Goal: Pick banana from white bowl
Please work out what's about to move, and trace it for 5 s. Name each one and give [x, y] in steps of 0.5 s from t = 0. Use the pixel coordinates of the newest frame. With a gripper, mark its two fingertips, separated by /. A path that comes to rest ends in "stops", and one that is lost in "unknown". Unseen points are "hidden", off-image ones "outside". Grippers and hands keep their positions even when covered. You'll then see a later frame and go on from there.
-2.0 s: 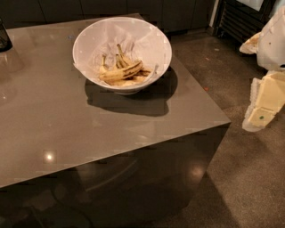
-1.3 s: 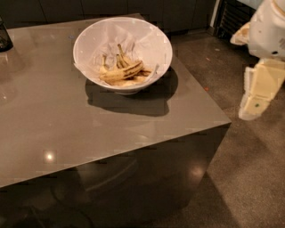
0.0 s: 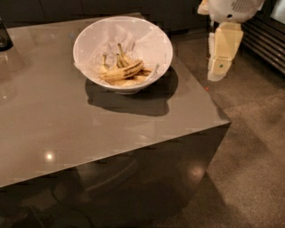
robot gripper: [214, 78]/[199, 12] [202, 68]/[186, 5] [195, 62]/[179, 0] [183, 58]/[166, 1] [171, 55]/[154, 1] [161, 52]/[144, 5] [155, 53]/[142, 17] [151, 57]/[139, 23] [147, 62]/[136, 29] [143, 66]/[131, 36] [139, 69]/[129, 42]

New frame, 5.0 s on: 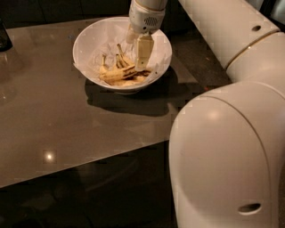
spotted yellow banana: [123, 73] [123, 73] [123, 73] [123, 73] [123, 73] [123, 72] [123, 72] [124, 70] [125, 64] [126, 56] [127, 53]
robot gripper: [139, 69]/[129, 42] [137, 74]/[127, 48] [136, 77]/[126, 52] [135, 78]/[125, 55] [134, 79]/[125, 58] [133, 79]/[125, 61] [132, 77]/[127, 65] [132, 76]/[127, 64] [132, 73]/[128, 60] [133, 65]/[128, 53] [134, 62]/[129, 50]

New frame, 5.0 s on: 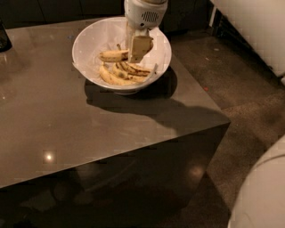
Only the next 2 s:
spotted yellow banana: [127, 53] [124, 54] [119, 59] [117, 65] [115, 70]
robot gripper: [134, 62]/[129, 50] [132, 63]/[127, 50] [129, 70]/[124, 55] [128, 75]/[122, 59] [126, 81]/[120, 63]

